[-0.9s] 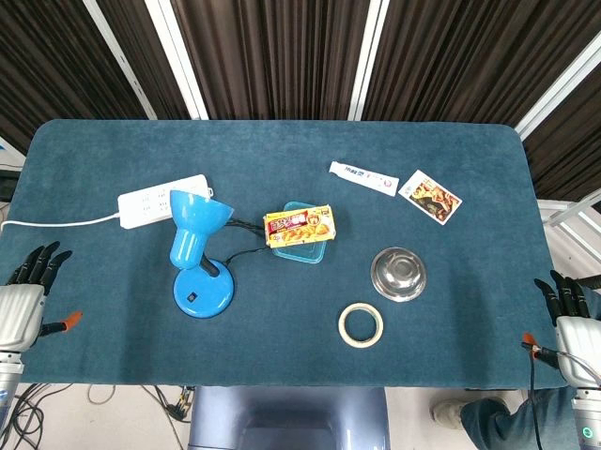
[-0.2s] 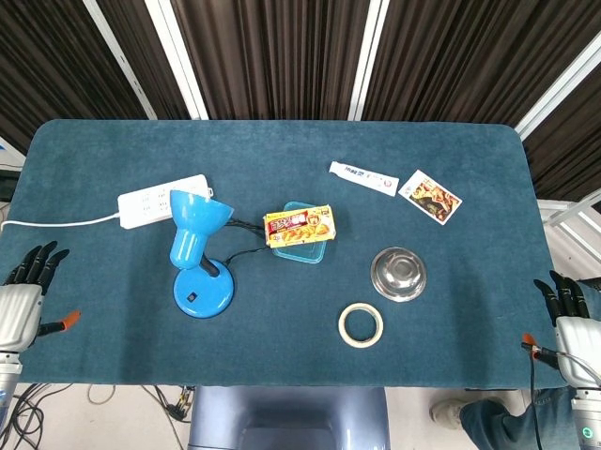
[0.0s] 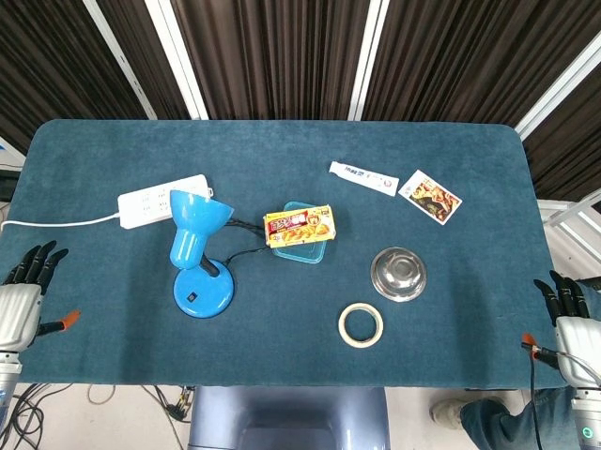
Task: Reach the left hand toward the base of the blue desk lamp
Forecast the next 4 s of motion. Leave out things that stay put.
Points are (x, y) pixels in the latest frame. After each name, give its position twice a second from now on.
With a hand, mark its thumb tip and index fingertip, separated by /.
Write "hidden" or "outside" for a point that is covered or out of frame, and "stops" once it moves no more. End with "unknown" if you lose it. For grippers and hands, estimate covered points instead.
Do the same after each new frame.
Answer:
left robot hand: (79, 311)/(68, 249) (89, 312)/(83, 254) (128, 311)/(144, 275) (163, 323)/(186, 294) (173, 324)/(194, 296) (173, 323)/(194, 296) (167, 316)/(186, 287) (128, 311)/(134, 266) (83, 318)/(75, 255)

